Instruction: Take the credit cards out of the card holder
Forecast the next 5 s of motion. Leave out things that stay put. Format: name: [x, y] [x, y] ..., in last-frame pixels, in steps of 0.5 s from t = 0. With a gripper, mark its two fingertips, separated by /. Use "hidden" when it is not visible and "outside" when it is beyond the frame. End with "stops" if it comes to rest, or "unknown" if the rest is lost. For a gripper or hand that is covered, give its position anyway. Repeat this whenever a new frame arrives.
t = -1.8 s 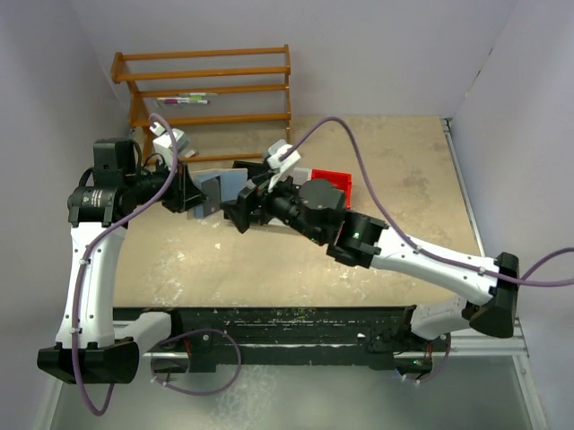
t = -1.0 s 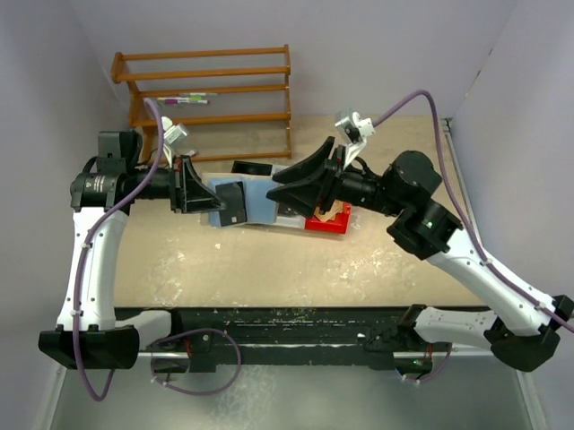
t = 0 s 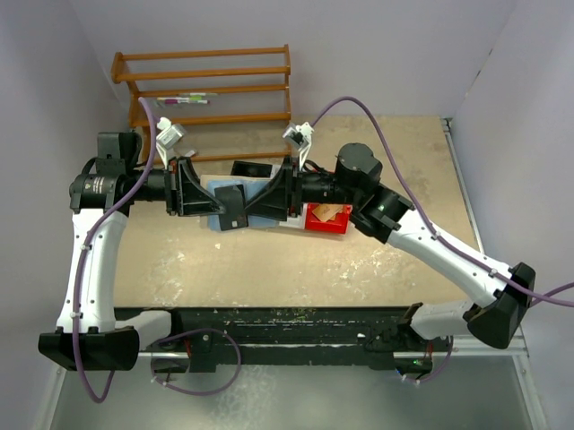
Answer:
blue and beige card holder: [242, 202] [242, 202] [243, 204] [243, 206] [243, 207] [242, 205] [242, 203] [237, 195] [232, 192] [234, 197] [234, 199]
black credit card: [231, 207] [231, 207] [233, 208] [235, 210] [236, 211] [235, 209] [244, 205] [274, 191] [295, 184] [295, 190] [294, 195]
robot's left gripper: [227, 207]/[227, 208] [227, 207]/[226, 208] [227, 208]/[225, 211] [227, 211]/[226, 214] [226, 211]/[226, 212] [226, 210]/[226, 211] [226, 208]/[226, 209] [224, 195]/[224, 196] [219, 198]/[220, 199] [221, 202]/[222, 203] [221, 205]/[221, 206]
robot's right gripper: [245, 208]/[247, 203] [241, 207]/[241, 205] [241, 211]/[241, 211] [243, 211]/[243, 211] [248, 208]/[248, 208] [246, 206]/[246, 206] [257, 201]/[257, 201] [295, 180]/[295, 180] [304, 183]/[304, 183] [294, 183]/[294, 183] [287, 188]/[287, 188]

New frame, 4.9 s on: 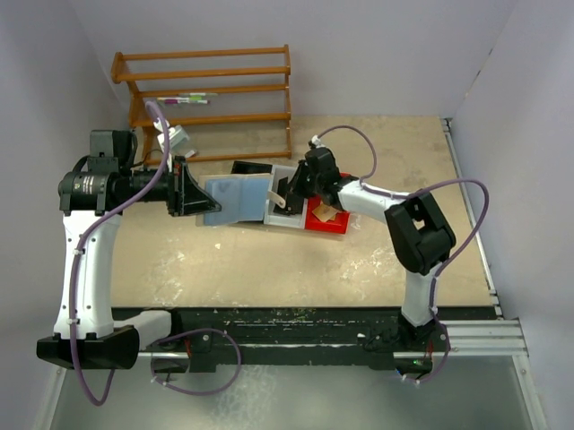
robot's right gripper: [287, 187]/[287, 187] [289, 186]/[295, 187] [288, 140]/[310, 142] [230, 186]/[255, 168] [231, 188]/[254, 170] [250, 185]/[271, 171] [251, 176]/[274, 157] [226, 194]/[247, 173] [221, 194]/[240, 172] [230, 198]/[248, 180] [254, 192]/[273, 176]

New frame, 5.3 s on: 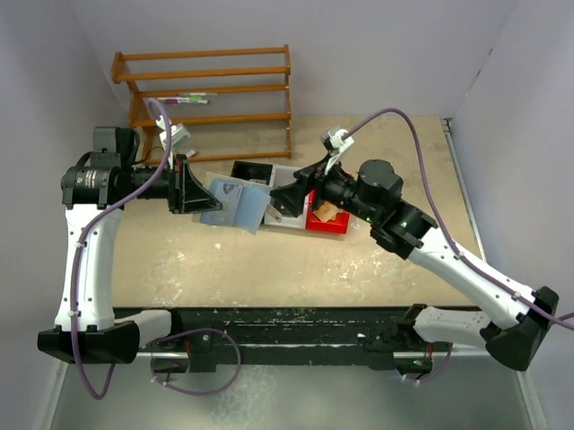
blue and beige card holder: [233, 202] [233, 195] [238, 196] [239, 198] [239, 200] [240, 202] [232, 197] [221, 190] [217, 188] [222, 196] [229, 198]
silver credit card: [225, 203] [225, 197] [230, 198] [232, 200] [234, 202] [236, 203] [252, 195] [270, 183] [272, 175] [255, 183] [254, 186]
robot's left gripper: [222, 203]/[222, 204] [221, 196]/[222, 197] [226, 198]/[226, 198] [226, 199]/[226, 199] [227, 200]/[227, 200] [227, 204]/[227, 205] [227, 202]/[227, 202] [211, 191]/[212, 192] [206, 188]/[208, 189] [211, 198]/[212, 199] [216, 201]/[217, 202]
robot's right gripper: [271, 189]/[292, 174] [273, 181]/[285, 169] [245, 205]/[250, 199] [243, 205]/[244, 202] [239, 204]/[239, 204] [247, 207]/[247, 207] [259, 210]/[259, 210] [294, 196]/[294, 196] [276, 171]/[276, 171] [252, 183]/[252, 183] [254, 188]/[254, 188]

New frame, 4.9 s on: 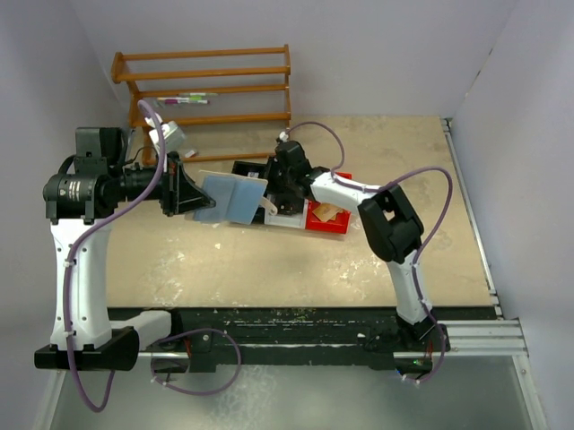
blue and beige card holder: [229, 198] [232, 200] [236, 201] [235, 202] [236, 204] [244, 205] [248, 207] [247, 206] [245, 204] [231, 194] [214, 187]
robot's left gripper: [215, 200]/[216, 201] [218, 203]/[219, 204] [221, 203]/[221, 204] [223, 204]/[223, 205] [224, 202]/[224, 203] [224, 202]/[223, 205] [223, 202]/[223, 207] [222, 203]/[223, 205] [224, 205]/[224, 205] [212, 195]/[212, 195] [196, 188]/[196, 188]
robot's right gripper: [254, 187]/[254, 187] [252, 181]/[261, 184] [266, 143]/[285, 144] [234, 189]/[245, 172] [232, 194]/[235, 188] [244, 196]/[244, 196] [245, 197]/[245, 197] [246, 197]/[246, 197] [251, 201]/[251, 197] [271, 172]/[281, 154] [214, 176]/[240, 160]

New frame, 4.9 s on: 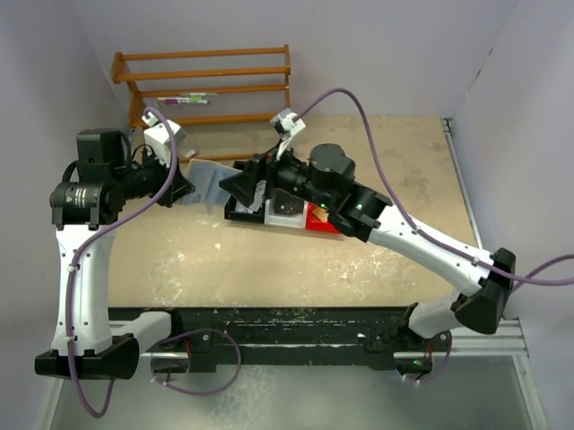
blue and beige card holder: [212, 186] [228, 193] [244, 196] [247, 196] [247, 196] [248, 198] [248, 198] [246, 197] [239, 192] [213, 184] [215, 191]
silver credit card: [200, 184] [220, 192] [236, 198] [238, 198] [238, 199] [238, 200] [238, 201] [243, 201] [257, 198] [270, 193] [259, 177]
robot's left gripper: [195, 187]/[195, 187] [207, 194]/[207, 194] [226, 197]/[226, 197] [226, 197]/[226, 197] [226, 198]/[226, 198] [226, 200]/[226, 200] [226, 200]/[226, 200] [226, 200]/[226, 200] [225, 197]/[225, 197] [201, 187]/[201, 187] [200, 195]/[200, 195]
robot's right gripper: [219, 180]/[243, 163] [236, 179]/[256, 167] [242, 211]/[244, 205] [247, 208]/[249, 203] [244, 205]/[244, 203] [248, 204]/[248, 203] [250, 203]/[250, 203] [250, 203]/[250, 203] [267, 202]/[267, 202] [281, 194]/[281, 194] [266, 174]/[266, 174]

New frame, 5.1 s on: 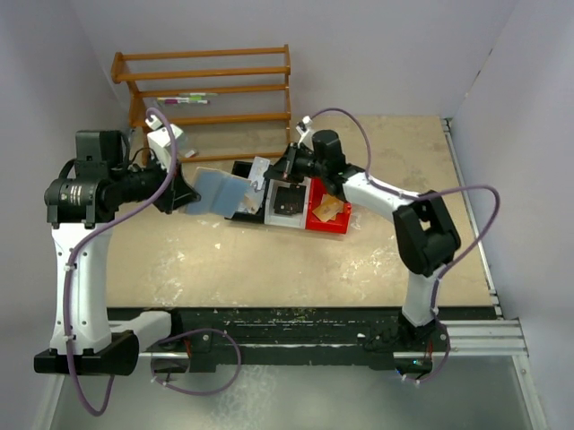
blue and beige card holder: [216, 193] [230, 202] [234, 202] [239, 202] [239, 203] [238, 204] [246, 210] [262, 221] [266, 247] [267, 255] [267, 255]
silver credit card: [257, 175] [253, 183] [254, 192] [254, 193] hidden hidden [254, 193] stops
robot's left gripper: [201, 196]/[201, 196] [211, 206]/[211, 206] [214, 205]/[214, 205] [218, 205]/[218, 205] [220, 205]/[220, 205] [221, 205]/[221, 205] [224, 206]/[224, 206] [199, 200]/[218, 214] [181, 196]/[207, 208] [176, 190]/[205, 200] [167, 199]/[198, 203]
robot's right gripper: [264, 174]/[264, 174] [254, 184]/[254, 184] [257, 184]/[263, 185] [271, 151]/[290, 145] [234, 191]/[247, 171] [231, 198]/[233, 193] [245, 205]/[245, 205] [262, 218]/[262, 217] [268, 242]/[286, 238] [336, 187]/[365, 190] [410, 196]/[437, 216]

